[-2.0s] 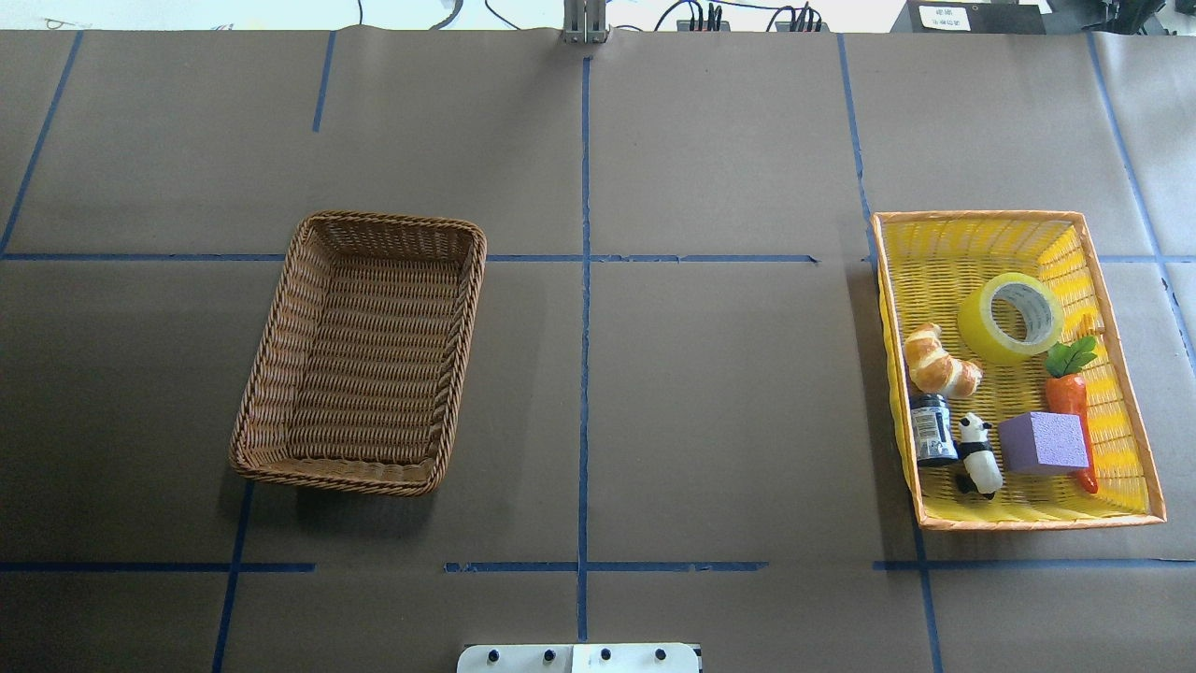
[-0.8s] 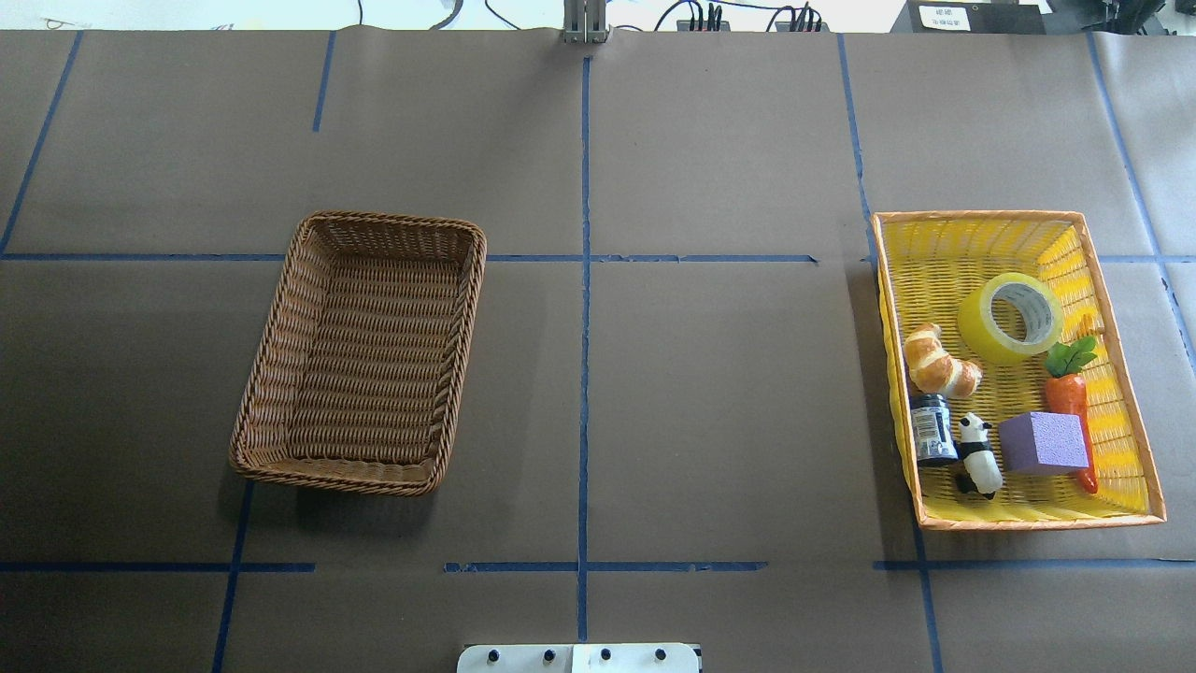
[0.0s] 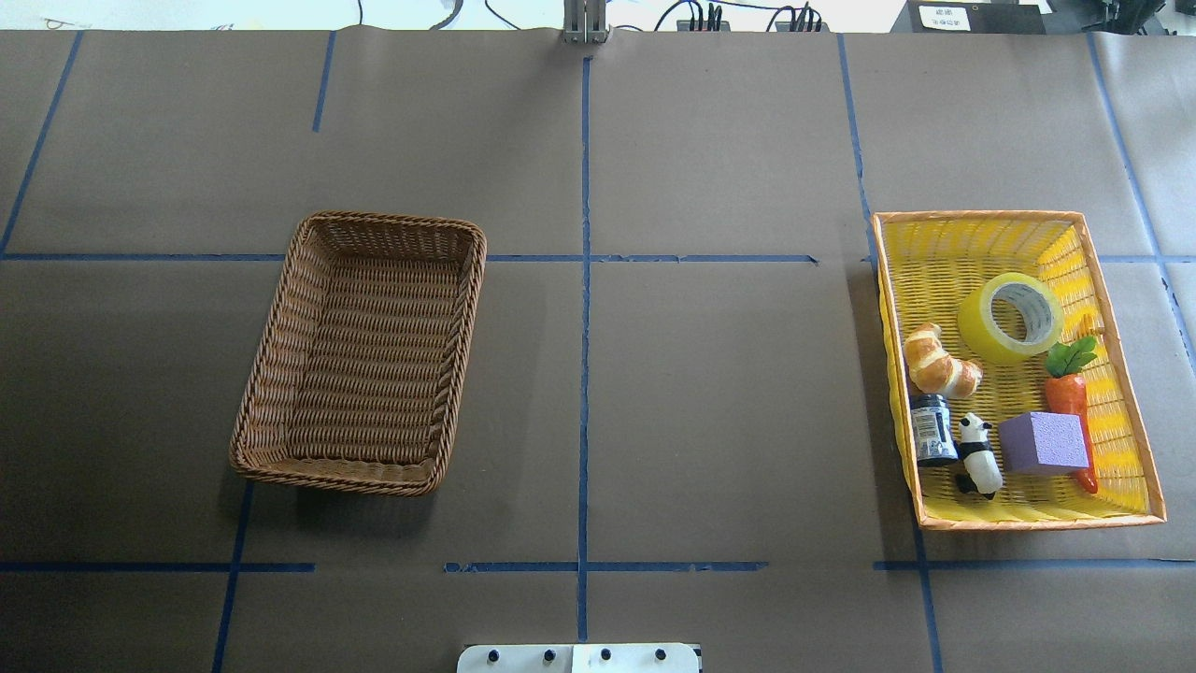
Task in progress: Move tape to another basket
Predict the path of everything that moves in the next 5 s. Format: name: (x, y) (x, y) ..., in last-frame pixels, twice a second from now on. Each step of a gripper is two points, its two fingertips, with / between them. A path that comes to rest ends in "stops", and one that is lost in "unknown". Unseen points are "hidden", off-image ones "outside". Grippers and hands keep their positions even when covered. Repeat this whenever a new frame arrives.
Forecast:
robot's right gripper: outside outside outside outside (1152, 298)/outside (1058, 284)/(1119, 273) (1017, 290)/(1072, 282) (1010, 303)/(1059, 295) (1008, 308)/(1058, 300) (1020, 312)/(1046, 308) (1028, 303)/(1040, 301)

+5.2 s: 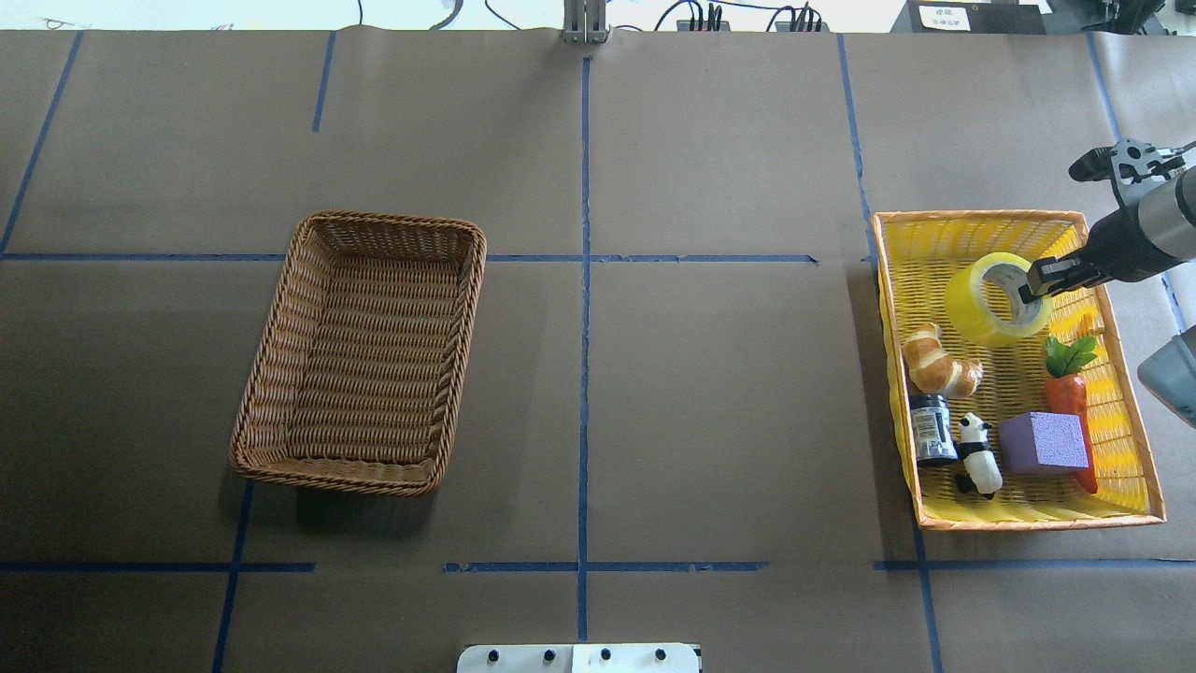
yellow tape roll: (996, 299) (936, 282) (877, 264) (739, 287) (657, 297) (599, 296) (583, 279) (566, 277) (555, 295) (543, 311) (538, 312)
robot's left gripper: outside outside (4, 216)/(42, 198) (225, 189)/(278, 165) (365, 189)/(418, 144) (443, 198)/(465, 113) (507, 253)/(500, 151) (516, 270)/(501, 168) (533, 284)/(518, 186) (553, 298)/(543, 217) (562, 267)/(561, 258)
robot's right gripper: (1022, 295)/(1034, 293) (974, 281)/(986, 281) (901, 273)/(913, 277) (769, 303)/(780, 311) (645, 351)/(655, 360) (623, 330)/(629, 343) (600, 314)/(605, 328) (587, 314)/(592, 329) (575, 336)/(580, 350) (566, 347)/(572, 362) (558, 352)/(571, 386)

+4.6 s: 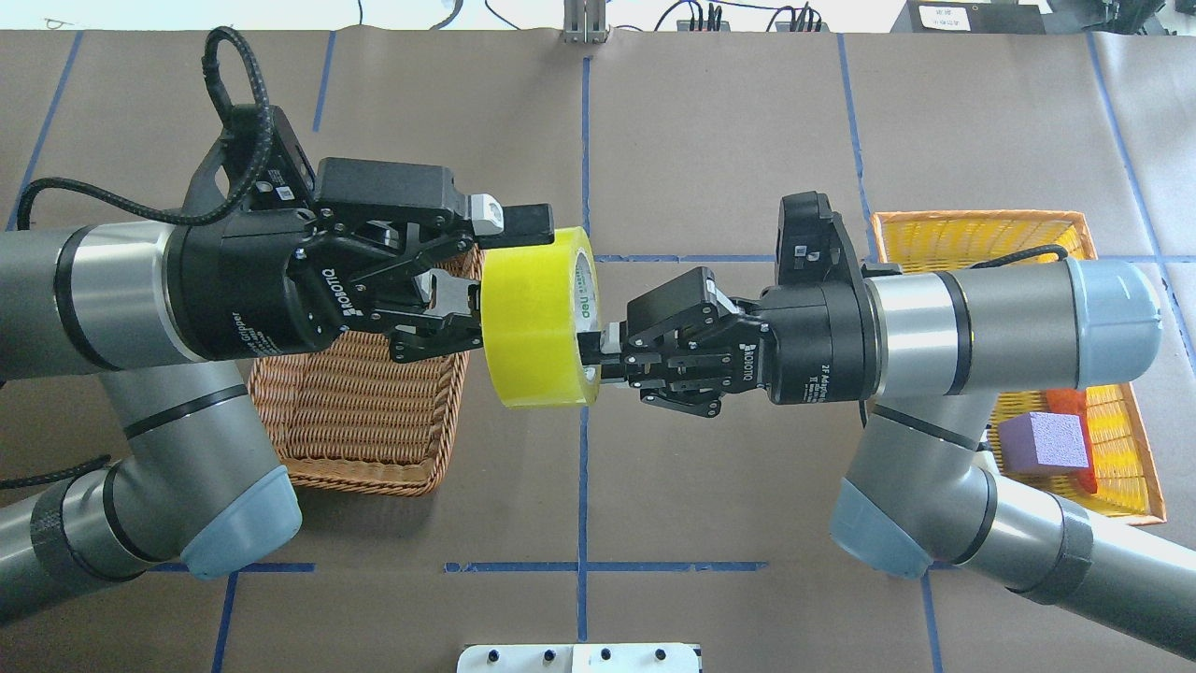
yellow tape roll: (540, 316) (537, 311) (509, 276) (479, 273) (425, 296) (372, 332) (358, 351) (363, 360) stops
robot's left gripper: (558, 291)/(551, 228) (560, 264)/(560, 263) (534, 229)/(534, 228) (497, 228)/(497, 227) (467, 271)/(468, 271) (405, 315)/(406, 315) (405, 360)/(406, 360) (404, 362)/(413, 360) (339, 317)/(407, 316) (93, 245)/(169, 260) outside
robot's right gripper: (563, 354)/(569, 368) (561, 341)/(580, 393) (605, 321)/(625, 389) (728, 269)/(741, 336) (844, 234)/(865, 294) (886, 233)/(923, 278) (888, 240)/(927, 282) (880, 244)/(920, 285) (905, 240)/(946, 281) (1056, 208)/(1109, 231) outside

